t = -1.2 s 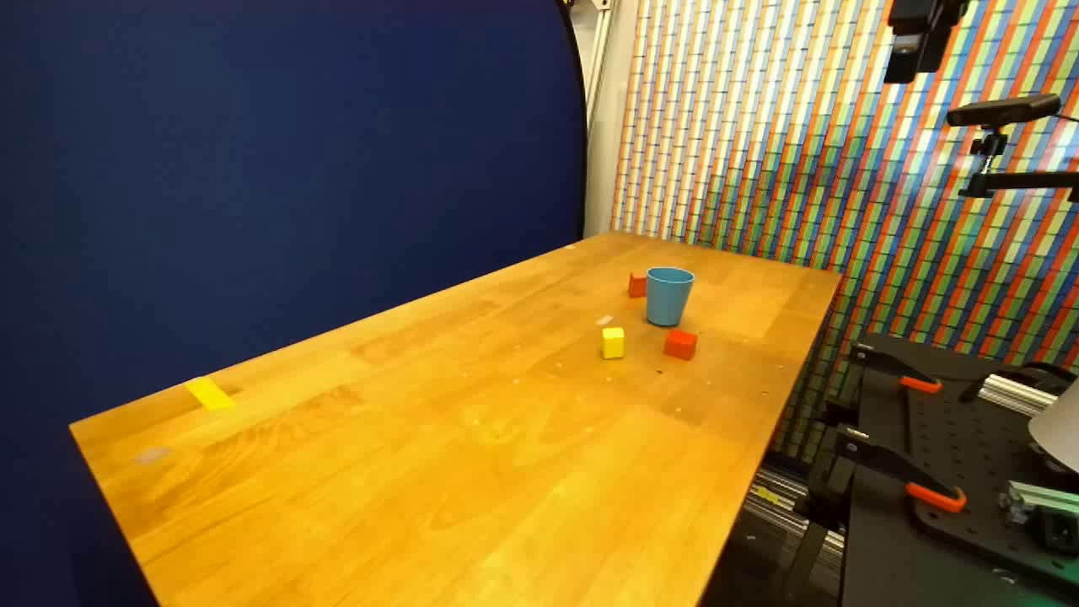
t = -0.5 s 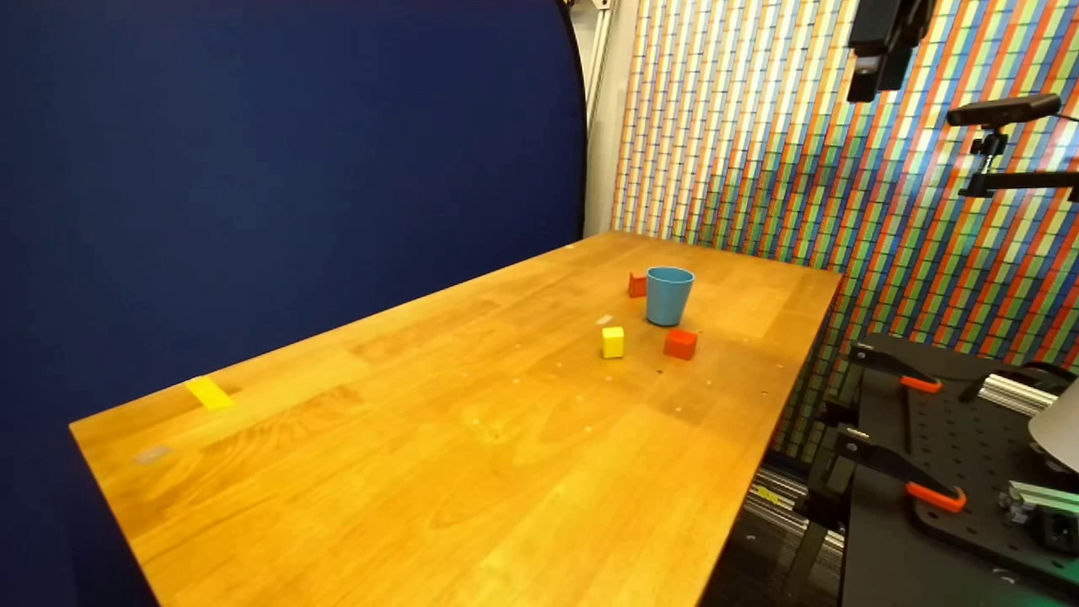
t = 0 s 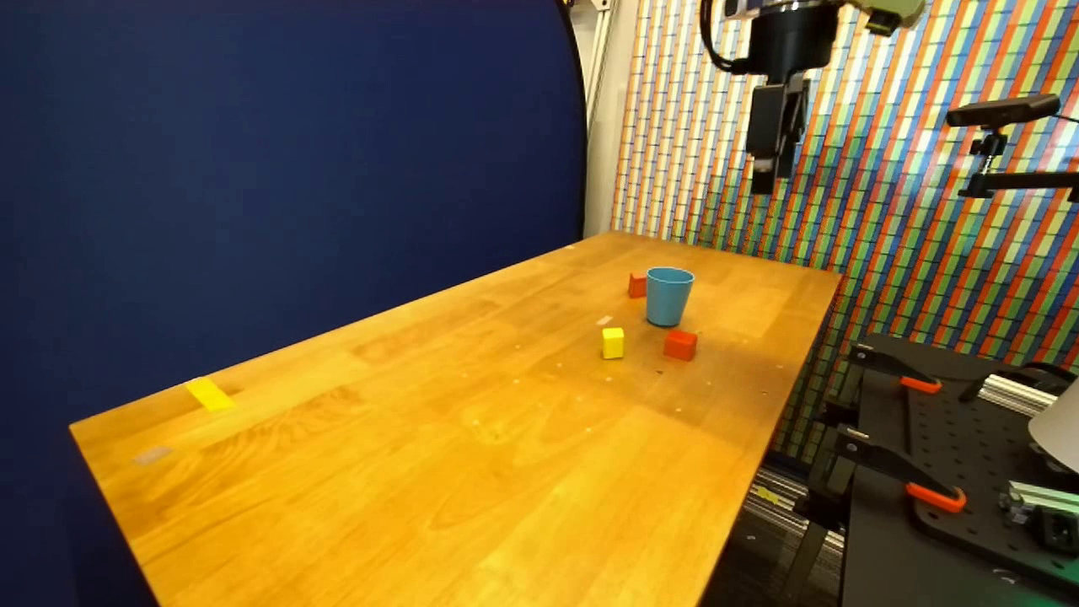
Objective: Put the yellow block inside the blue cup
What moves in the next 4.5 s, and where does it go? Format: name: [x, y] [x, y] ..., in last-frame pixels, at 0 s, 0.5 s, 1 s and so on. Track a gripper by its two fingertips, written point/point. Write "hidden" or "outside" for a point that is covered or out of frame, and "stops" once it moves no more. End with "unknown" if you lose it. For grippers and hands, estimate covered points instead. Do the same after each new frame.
yellow block: [612, 342] [612, 342] [612, 342] [613, 343] [617, 344] [622, 334] [640, 283] [655, 247] [662, 266] [668, 283]
gripper: [778, 177]/[761, 193] [685, 247]/[680, 263] [621, 312]/[603, 331] [624, 319]/[593, 339] [648, 321]/[610, 341] [640, 337]/[619, 348] [646, 320]/[631, 328] [675, 232]/[658, 238] [706, 235]/[688, 241] [720, 238]/[684, 251]

